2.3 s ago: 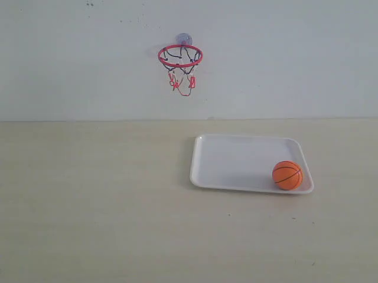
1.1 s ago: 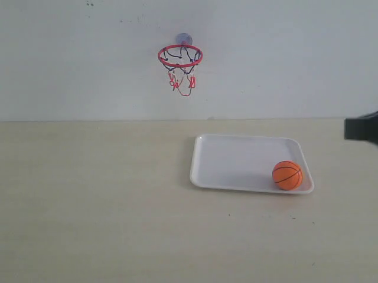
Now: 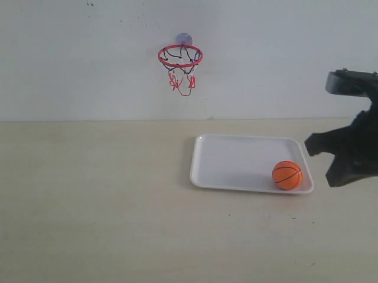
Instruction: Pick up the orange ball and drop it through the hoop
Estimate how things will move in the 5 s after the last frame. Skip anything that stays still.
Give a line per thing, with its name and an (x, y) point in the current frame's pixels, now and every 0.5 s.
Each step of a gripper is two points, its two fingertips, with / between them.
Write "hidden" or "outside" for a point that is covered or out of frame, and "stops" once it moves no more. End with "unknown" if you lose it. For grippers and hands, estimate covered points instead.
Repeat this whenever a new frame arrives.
orange mini basketball: (287, 175) (287, 175) (287, 175) (286, 176) (264, 91) (214, 31) (187, 33) (164, 96) (147, 156) (132, 213) (117, 271)
robot's right gripper: (331, 182)/(332, 182) (269, 159)/(306, 164) (271, 170)/(305, 172) (274, 175)/(299, 176) (251, 88)/(275, 92) (202, 27)/(223, 33) (177, 29)/(197, 35) (170, 27)/(202, 37) (200, 80)/(217, 80) (226, 96)/(227, 97) (253, 195)/(254, 195)

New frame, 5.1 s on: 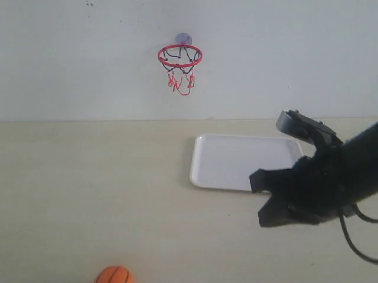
robot's right gripper: (259, 215)/(259, 215) outside outside (333, 251)/(333, 251) outside outside outside outside outside stops

